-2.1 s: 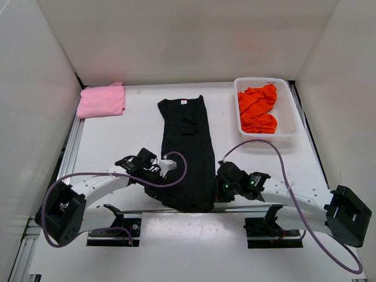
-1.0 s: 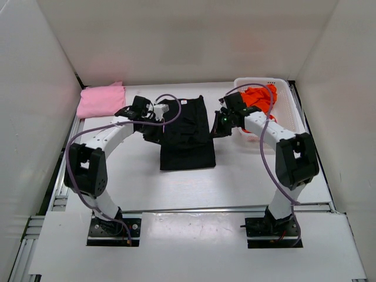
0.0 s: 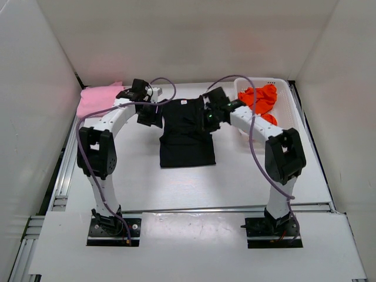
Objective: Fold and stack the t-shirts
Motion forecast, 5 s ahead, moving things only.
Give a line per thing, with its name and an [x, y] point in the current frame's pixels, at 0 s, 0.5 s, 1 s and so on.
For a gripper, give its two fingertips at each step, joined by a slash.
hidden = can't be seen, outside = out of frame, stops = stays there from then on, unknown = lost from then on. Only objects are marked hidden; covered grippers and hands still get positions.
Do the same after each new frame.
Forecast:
black t-shirt: [186, 133] [186, 133] [186, 133] [186, 132] [186, 129] [187, 126] [187, 126] [187, 126] [185, 129] [182, 139] [180, 150]
robot's left gripper: [150, 125]/[162, 127] [152, 154]/[163, 156] [156, 162]/[167, 164] [156, 161]/[168, 164] [156, 161]/[167, 164] [158, 156]/[169, 158] [161, 159]/[171, 160] [164, 158]/[170, 158] [163, 158]/[164, 158] [155, 162]/[156, 163] [147, 166]/[148, 166]
robot's right gripper: [200, 132]/[200, 132] [189, 151]/[189, 151] [186, 149]/[186, 149] [186, 139]/[186, 139] [190, 122]/[190, 123] [199, 137]/[211, 140] [209, 151]/[220, 156] [209, 151]/[213, 152] [211, 152]/[211, 152] [209, 163]/[209, 163] [208, 175]/[208, 175]

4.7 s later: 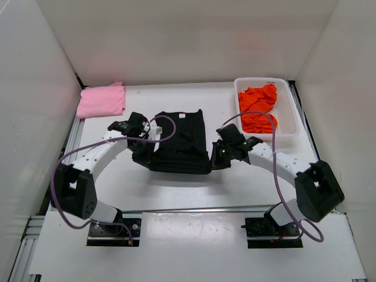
black t-shirt: [180, 144] [180, 154] [181, 155] [181, 154] [179, 151] [178, 150] [178, 149] [178, 149] [177, 143] [175, 140] [175, 139]
robot's left gripper: [151, 168]/[152, 168] [147, 161]/[148, 161] [147, 153]/[148, 153] [152, 143]/[153, 143] [149, 141]/[151, 140] [136, 134]/[147, 133] [156, 139]/[160, 140] [152, 145]/[157, 146] [151, 142]/[156, 143] [147, 138]/[159, 139] [140, 133]/[154, 134]
robot's right gripper: [208, 168]/[208, 168] [207, 175]/[207, 175] [206, 156]/[206, 156] [207, 142]/[207, 142] [200, 131]/[201, 132] [198, 122]/[204, 124] [195, 139]/[195, 139] [193, 146]/[193, 146] [193, 126]/[193, 126] [192, 118]/[192, 118] [194, 129]/[205, 133]

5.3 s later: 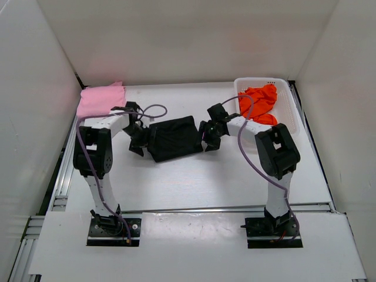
black t-shirt: [175, 139] [175, 146] [176, 158] [172, 167] stops
robot's left gripper: [144, 155]/[158, 154] [159, 159]/[160, 159] [152, 169]/[153, 169] [148, 179]/[149, 179] [148, 179]/[149, 179] [148, 180]/[149, 180] [143, 184]/[156, 183] [141, 152]/[157, 151] [142, 147]/[153, 146] [146, 145]/[150, 145] [147, 145]/[149, 145]
robot's right gripper: [194, 145]/[205, 149] [196, 155]/[196, 155] [200, 181]/[207, 182] [196, 150]/[208, 149] [194, 154]/[201, 152] [200, 144]/[200, 144] [195, 144]/[202, 146] [196, 153]/[207, 154] [191, 182]/[200, 182] [189, 187]/[196, 187] [194, 189]/[194, 189]

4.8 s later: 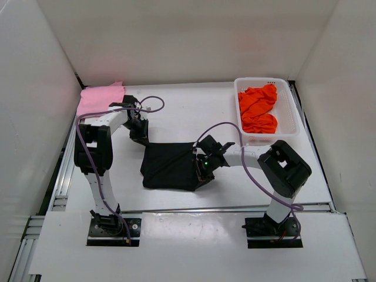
black t-shirt: [171, 166] [172, 167] [173, 168] [173, 168] [173, 168] [173, 168] [173, 168] [174, 167] [176, 166] [170, 154] [149, 124]
robot's left gripper: [147, 145]/[149, 145] [147, 145]/[150, 144] [137, 142]/[153, 141] [128, 164]/[144, 160] [86, 156]/[108, 150] [98, 147]/[119, 144] [133, 167]/[149, 165] [144, 176]/[159, 170] [155, 175]/[157, 173] [151, 161]/[153, 161] [127, 126]/[129, 127]
robot's right gripper: [193, 188]/[193, 188] [196, 191]/[196, 191] [193, 191]/[201, 190] [207, 165]/[221, 164] [244, 166]/[262, 170] [246, 168]/[265, 173] [237, 168]/[256, 173] [237, 169]/[256, 173] [242, 168]/[260, 173] stops

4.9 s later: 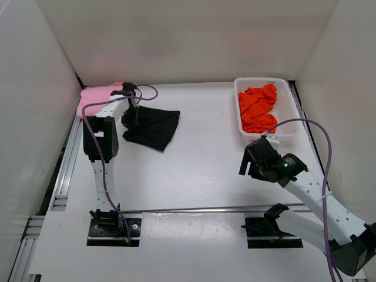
black t-shirt: [151, 126] [140, 113] [135, 109] [112, 105] [102, 105] [99, 106] stops
robot's left gripper: [130, 130]/[132, 130] [116, 111]/[118, 111] [110, 100]/[112, 100] [87, 97]/[88, 97] [77, 93]/[79, 93] [65, 106]/[79, 103] [61, 99]/[78, 95] [77, 86]/[99, 82] [89, 124]/[113, 123] [76, 131]/[101, 128] [79, 114]/[103, 111]
robot's right gripper: [242, 170]/[262, 174] [241, 169]/[261, 172] [241, 168]/[260, 172] [241, 168]/[261, 171] [240, 169]/[260, 172] [238, 166]/[258, 168] [236, 158]/[256, 160] [236, 149]/[257, 151] [239, 142]/[261, 143] [252, 97]/[273, 102] [245, 109]/[258, 115]

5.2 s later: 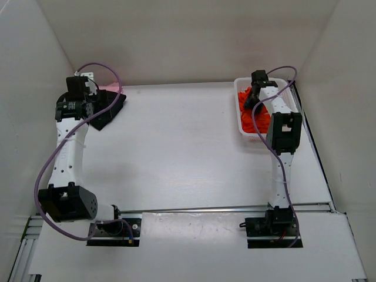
orange t-shirt: [257, 110] [263, 100] [237, 66] [174, 141] [161, 157] [161, 157] [160, 159] [149, 140] [147, 133] [129, 118] [125, 115]
robot's left gripper: [81, 117]/[105, 114] [80, 129]/[104, 126] [83, 131]/[107, 128] [90, 135]/[113, 133] [105, 165]/[125, 165] [120, 149]/[136, 149] [130, 151]/[131, 151] [93, 104]/[95, 104] [68, 93]/[70, 93] [49, 53]/[51, 53] [162, 69]/[179, 78]
robot's right gripper: [247, 110]/[254, 113] [266, 83]/[268, 84] [246, 24]/[248, 24] [184, 115]/[198, 116] [172, 161]/[185, 158] [178, 182]/[191, 177] [169, 180]/[180, 176] [192, 154]/[192, 154] [227, 133]/[227, 133] [196, 153]/[196, 153] [191, 163]/[206, 157]

